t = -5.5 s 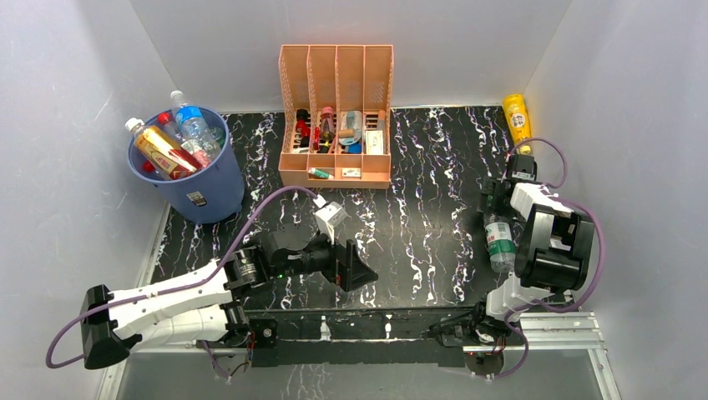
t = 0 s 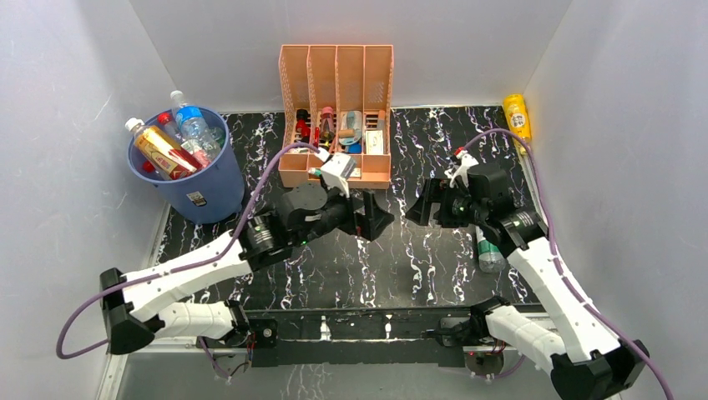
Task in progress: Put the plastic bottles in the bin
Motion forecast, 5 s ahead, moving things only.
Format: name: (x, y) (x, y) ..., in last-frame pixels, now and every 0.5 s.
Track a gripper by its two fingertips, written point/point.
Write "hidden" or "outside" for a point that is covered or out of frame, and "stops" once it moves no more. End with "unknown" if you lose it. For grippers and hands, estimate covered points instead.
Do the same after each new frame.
clear bottle with green cap and label: (488, 242) (480, 240) (473, 237) (465, 235) (457, 233) (427, 230) (415, 229) (344, 141) (271, 113) (279, 138) (305, 162)
left gripper: (394, 218)/(385, 211) (395, 223)/(387, 216) (397, 228)/(388, 220) (399, 233)/(390, 224) (400, 239)/(391, 229) (397, 240)/(389, 230) (384, 241)/(376, 231) (327, 234)/(311, 226) (300, 235)/(287, 225) (272, 219)/(281, 182) (332, 199)/(320, 162)
right gripper: (405, 215)/(418, 207) (416, 218)/(430, 213) (426, 220)/(441, 219) (437, 223)/(453, 225) (448, 225)/(465, 231) (417, 228)/(439, 232) (403, 227)/(427, 230) (334, 162)/(341, 144) (260, 133)/(269, 118) (271, 162)/(279, 146) (304, 187)/(308, 169)

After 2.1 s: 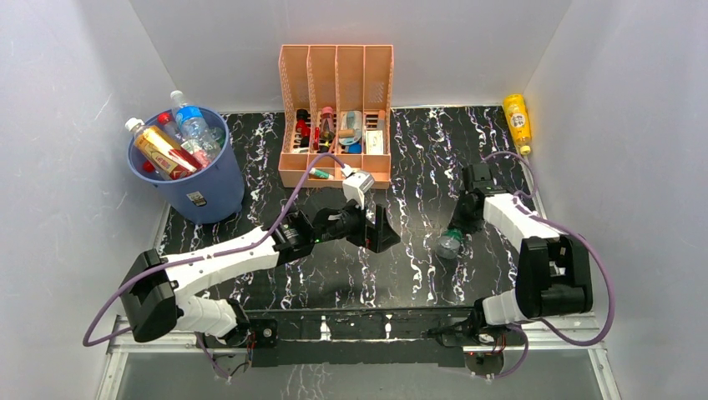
clear bottle with green cap and label: (456, 232) (420, 230) (408, 221) (328, 134) (272, 118) (284, 143) (306, 164) (304, 171) (301, 163) (289, 159) (276, 156)
left gripper: (400, 240)/(392, 230) (396, 240)/(388, 230) (377, 240)/(368, 230) (321, 234)/(306, 226) (294, 232)/(285, 216) (284, 215)/(289, 178) (333, 196)/(321, 161) (318, 185)/(313, 158) (315, 176)/(311, 149) (324, 179)/(319, 153) (334, 183)/(329, 160)
right gripper: (450, 225)/(467, 232) (408, 229)/(433, 232) (397, 221)/(419, 222) (318, 155)/(325, 138) (262, 139)/(270, 124) (277, 167)/(285, 151) (305, 190)/(310, 172) (299, 204)/(310, 186) (297, 211)/(313, 189) (305, 213)/(321, 191) (315, 214)/(331, 193)

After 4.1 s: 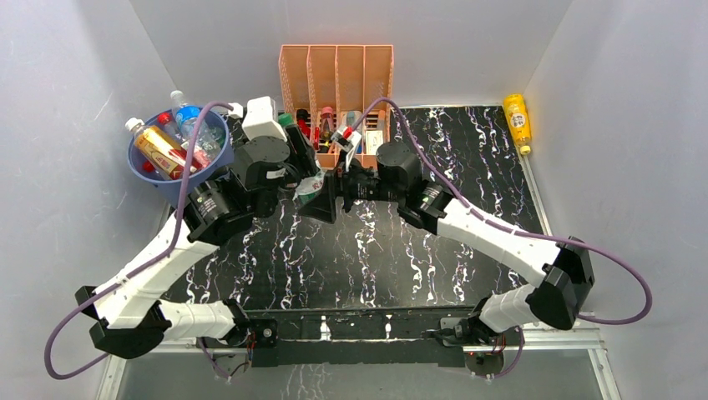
clear bottle with green cap and label: (301, 161) (288, 158) (275, 156) (262, 153) (248, 150) (235, 147) (222, 144) (209, 141) (196, 139) (183, 136) (178, 135)
left gripper: (315, 175)/(311, 148) (325, 179)/(320, 154) (335, 184)/(330, 160) (345, 188)/(339, 167) (355, 193)/(349, 173) (364, 198)/(358, 179) (374, 202)/(368, 185) (384, 207)/(377, 191) (394, 211)/(387, 197) (404, 216)/(396, 203) (404, 215)/(396, 204)
right gripper: (297, 212)/(313, 189) (307, 213)/(323, 191) (317, 215)/(332, 193) (327, 216)/(341, 196) (337, 217)/(351, 198) (347, 218)/(360, 200) (357, 219)/(370, 202) (367, 220)/(379, 205) (377, 222)/(389, 207) (387, 223)/(398, 209) (400, 217)/(411, 204)

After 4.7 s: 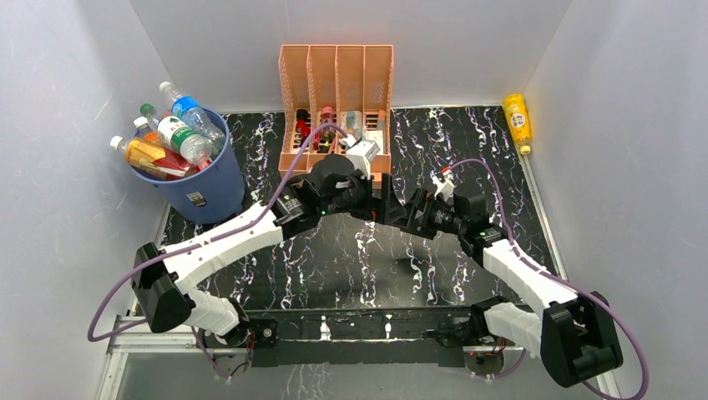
left gripper: (407, 218)/(399, 206) (402, 214)/(394, 202) (396, 211)/(389, 199) (391, 207)/(383, 196) (385, 203)/(378, 193) (380, 200)/(372, 190) (375, 196)/(367, 187) (369, 193)/(362, 184) stops
right gripper: (391, 223)/(402, 210) (405, 214)/(417, 201) (420, 205)/(432, 193) (434, 196)/(448, 184) (449, 186)/(463, 176) (463, 177)/(478, 167) (478, 168)/(494, 159) (492, 159)/(509, 150) (502, 150)/(521, 142) (504, 148)/(524, 141) (510, 146)/(526, 142)

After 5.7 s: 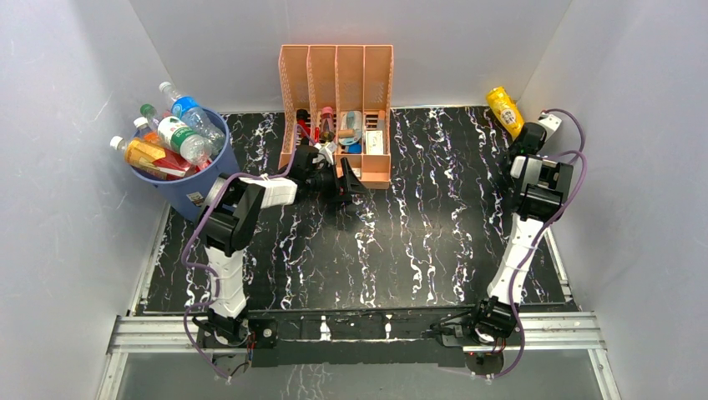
yellow bottle: (507, 114) (484, 110) (454, 106) (452, 104) (425, 125) (371, 135) (338, 142) (313, 151) (300, 154) (280, 146) (254, 134)
left gripper: (368, 190)/(360, 181) (367, 191)/(359, 182) (364, 193)/(357, 183) (364, 186)/(354, 176) (344, 184)/(330, 175) (309, 175)/(293, 170) (300, 176)/(292, 165) (302, 182)/(306, 161) (310, 183)/(319, 158) (295, 174)/(306, 149) (268, 160)/(281, 135)
right gripper: (513, 143)/(525, 137) (496, 136)/(507, 130) (471, 129)/(481, 123) (471, 137)/(483, 129) (448, 160)/(460, 151) (402, 167)/(414, 157) (372, 171)/(384, 161) (350, 179)/(360, 168) (337, 181)/(347, 170) (335, 188)/(345, 177) (335, 197)/(345, 187)

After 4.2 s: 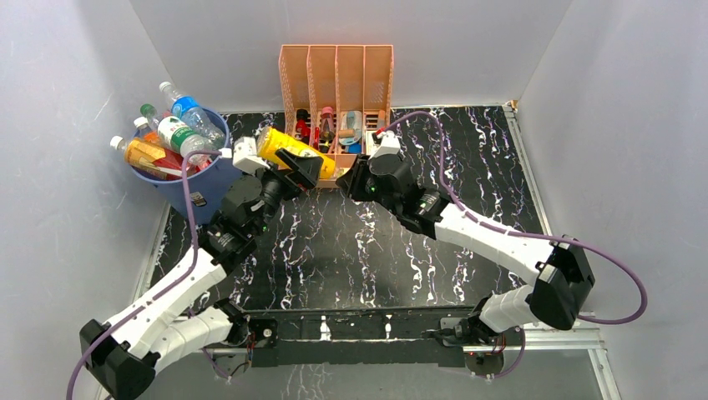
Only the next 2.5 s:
yellow bottle: (298, 154) (271, 142) (245, 131) (219, 119) (193, 107) (169, 97)
left gripper: (313, 183)/(323, 158) (286, 169)/(298, 144) (259, 155)/(272, 131) (232, 141)/(247, 117) (205, 126)/(222, 104) (181, 114)/(199, 92)
right gripper: (335, 181)/(345, 170) (335, 191)/(345, 180) (335, 201)/(345, 190) (335, 210)/(345, 200) (334, 220)/(345, 210) (334, 229)/(345, 219)

